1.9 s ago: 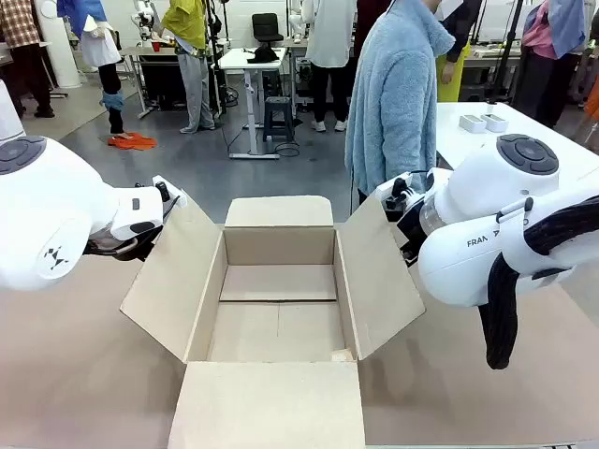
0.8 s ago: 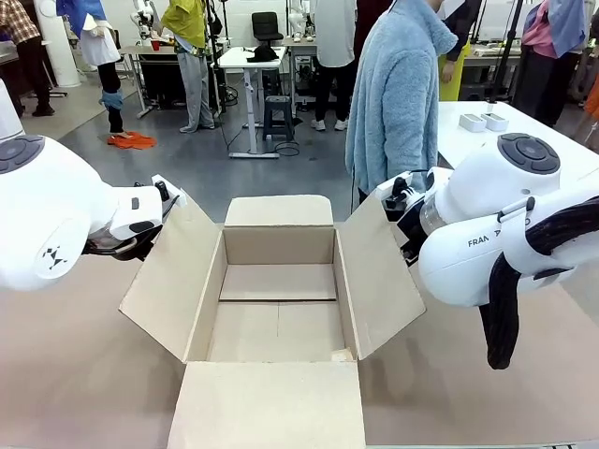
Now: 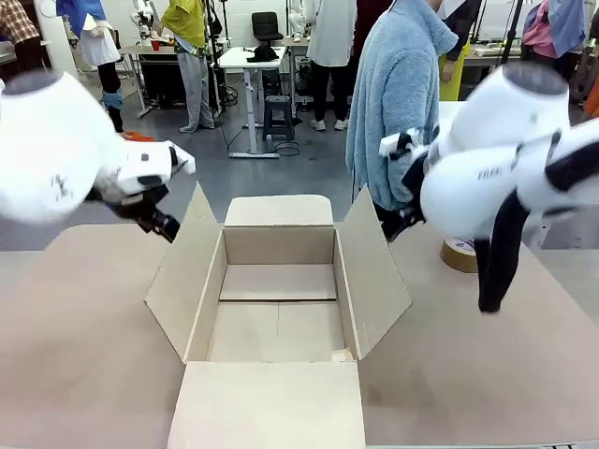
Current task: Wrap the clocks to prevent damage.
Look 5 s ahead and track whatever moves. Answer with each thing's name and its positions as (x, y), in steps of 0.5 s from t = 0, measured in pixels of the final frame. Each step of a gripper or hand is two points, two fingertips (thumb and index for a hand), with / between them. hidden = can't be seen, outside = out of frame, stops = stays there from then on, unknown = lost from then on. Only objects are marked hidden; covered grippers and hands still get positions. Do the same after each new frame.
small white digital clock: hidden (494, 123) (494, 123) (494, 123) (494, 123) (494, 123) (505, 115) (519, 124) (533, 145) (535, 149) (535, 149)
hand on the left: outside (424, 224)/(418, 233) (426, 224)/(420, 233) (428, 216)/(421, 224) (430, 188)/(421, 195) (428, 177)/(418, 186) (434, 190)/(424, 197) (439, 199)/(430, 207) (441, 205)/(433, 214) (437, 212)/(429, 220) (431, 218)/(424, 225)
hand on the right: outside outside outside outside (487, 118)/(501, 116) (486, 118)/(501, 116) (498, 115)/(514, 108) (512, 126)/(528, 118) (524, 145)/(543, 139) (498, 133)/(515, 127) (470, 117)/(484, 112)
robot's left gripper: (183, 249)/(154, 230) (162, 186)/(131, 165) (151, 161)/(118, 140) (154, 148)/(126, 134) (72, 94)/(76, 93) (53, 112)/(68, 101) (58, 120)/(75, 106) (63, 122)/(81, 106) (75, 116)/(78, 113) (70, 127)/(77, 120) (76, 126)/(76, 126)
robot's right gripper: (421, 220)/(387, 238) (446, 151)/(405, 174) (450, 131)/(407, 157) (440, 119)/(400, 143) (486, 104)/(464, 111) (523, 94)/(517, 95) (514, 104)/(516, 106) (513, 109)/(517, 109) (508, 113)/(509, 114) (505, 123)/(505, 124) (505, 128)/(505, 128)

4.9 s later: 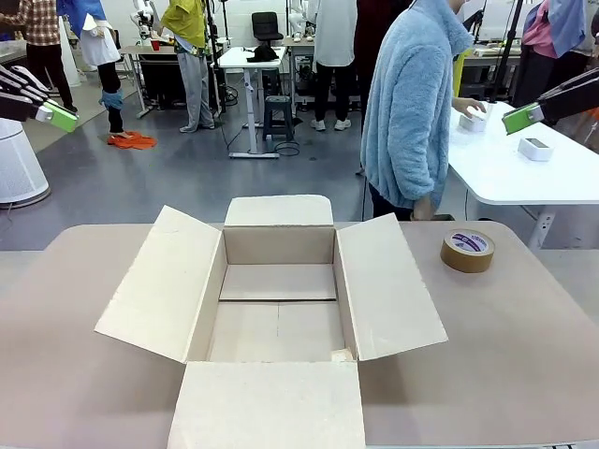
small white digital clock: (535, 149) (535, 149) (535, 149) (535, 149) hidden hidden hidden hidden (516, 147) (508, 148) hidden
hand on the left: (432, 218)/(425, 225) (427, 217)/(420, 224) (423, 217)/(416, 224) (425, 219)/(417, 226) outside outside outside outside outside (507, 135)/(518, 130) (540, 149)/(552, 150)
robot's left gripper: (76, 126)/(76, 126) (78, 128)/(78, 127) (134, 160)/(134, 160) (183, 235)/(182, 235) (183, 247)/(183, 247) (182, 253)/(182, 253) (170, 269)/(170, 269) (160, 275)/(160, 275) (162, 292)/(162, 292) (169, 291)/(169, 291) (169, 292)/(168, 292)
robot's right gripper: (505, 127)/(505, 127) (504, 130)/(504, 130) (425, 165)/(425, 165) (381, 226)/(381, 226) (385, 243)/(384, 243) (379, 260)/(379, 260) (386, 286)/(385, 287) (402, 303)/(401, 303) (401, 316)/(401, 316) stops

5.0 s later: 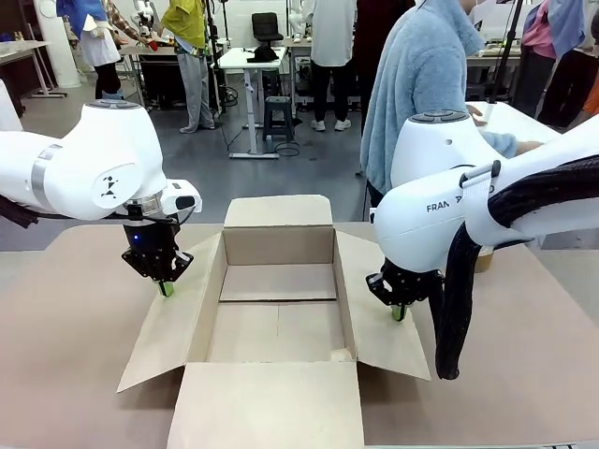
hand on the left: (540, 149)/(552, 150) (555, 146)/(566, 149) (566, 144)/(577, 148) outside (565, 130)/(574, 128) (534, 144)/(543, 145) outside outside (511, 153)/(520, 156) (508, 141)/(516, 138) (502, 132)/(507, 124)
hand on the right: (478, 124)/(487, 123) (497, 120)/(508, 120) (513, 117)/(525, 119) outside (501, 109)/(510, 108) (482, 118)/(489, 117) outside (480, 128)/(492, 126) (482, 136)/(492, 137) outside outside

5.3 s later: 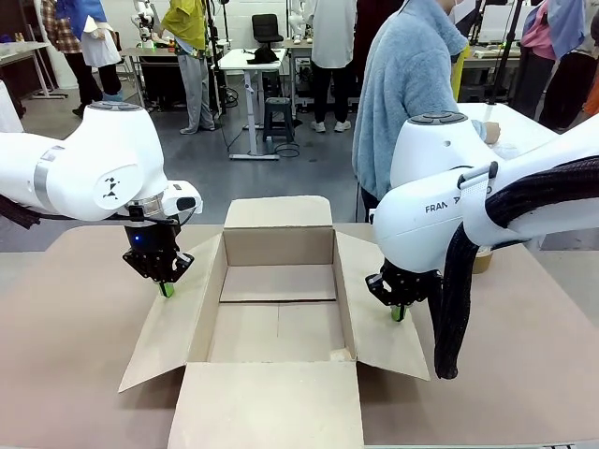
hand on the left: (496, 137)/(500, 130) (502, 145)/(512, 141) (500, 147)/(511, 144) (497, 147)/(506, 146) (501, 151)/(509, 150) (505, 156)/(515, 155) (505, 157)/(515, 157) outside outside outside outside
hand on the right: outside outside (469, 121)/(481, 120) (487, 129)/(501, 130) (489, 131)/(502, 130) (486, 132)/(499, 127) outside outside outside outside outside

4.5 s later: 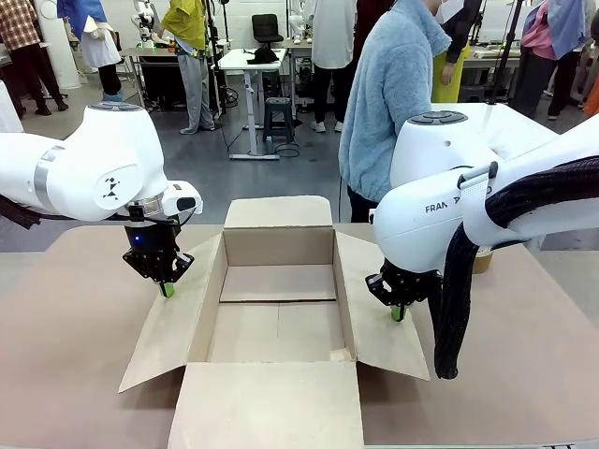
clear bubble wrap: hidden hidden hidden (400, 157) (320, 168) (298, 155) (272, 201) (274, 301) stops
hand on the left: outside outside outside (387, 146)/(392, 159) (307, 152)/(293, 168) (291, 140)/(276, 153) (259, 175)/(237, 195) (264, 276)/(236, 296) outside outside outside
hand on the right: outside outside outside (378, 138)/(394, 143) (334, 148)/(347, 163) (325, 142)/(333, 154) (303, 178)/(317, 197) (299, 272)/(317, 295) (318, 255)/(331, 273) (336, 239)/(344, 252) (354, 222)/(358, 230)
robot's left gripper: (168, 292)/(168, 292) (168, 292)/(168, 292) (168, 292)/(168, 292) (168, 292)/(168, 292) (168, 292)/(168, 292) (168, 292)/(168, 292) (168, 292)/(168, 292) (168, 292)/(168, 292) (168, 293)/(168, 292) (168, 281)/(168, 281) (117, 248)/(117, 248)
robot's right gripper: (397, 316)/(397, 317) (397, 316)/(397, 317) (397, 316)/(397, 317) (397, 316)/(397, 317) (397, 316)/(397, 317) (397, 316)/(397, 317) (397, 316)/(397, 317) (397, 316)/(397, 317) (397, 316)/(397, 317) (403, 306)/(402, 306) (476, 270)/(476, 270)

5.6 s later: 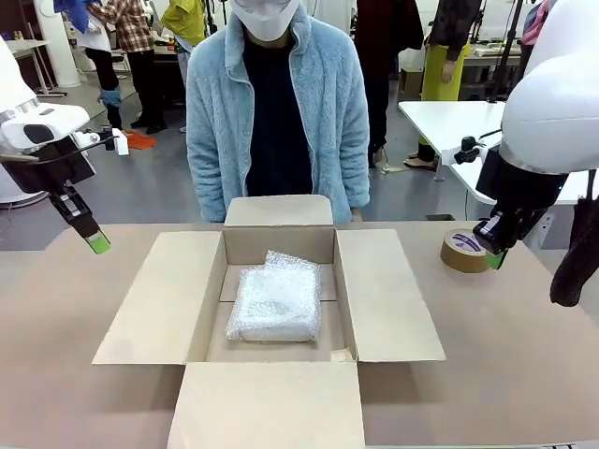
hand on the left: outside outside outside outside outside outside outside outside (225, 208)/(224, 221) (233, 191)/(231, 204) (249, 187)/(241, 196)
hand on the right: (353, 220)/(358, 229) outside outside outside outside outside outside (340, 209)/(346, 222) (317, 189)/(327, 205) (299, 203)/(314, 218) (280, 233)/(299, 255)
robot's left gripper: (104, 249)/(104, 249) (83, 245)/(83, 245) (51, 252)/(51, 252) (54, 257)/(54, 257) (37, 257)/(37, 257) (30, 251)/(30, 250) stops
robot's right gripper: (489, 264)/(489, 264) (483, 248)/(483, 248) (492, 271)/(491, 271) (491, 273)/(491, 273) (505, 277)/(506, 278) (518, 281)/(519, 281) stops

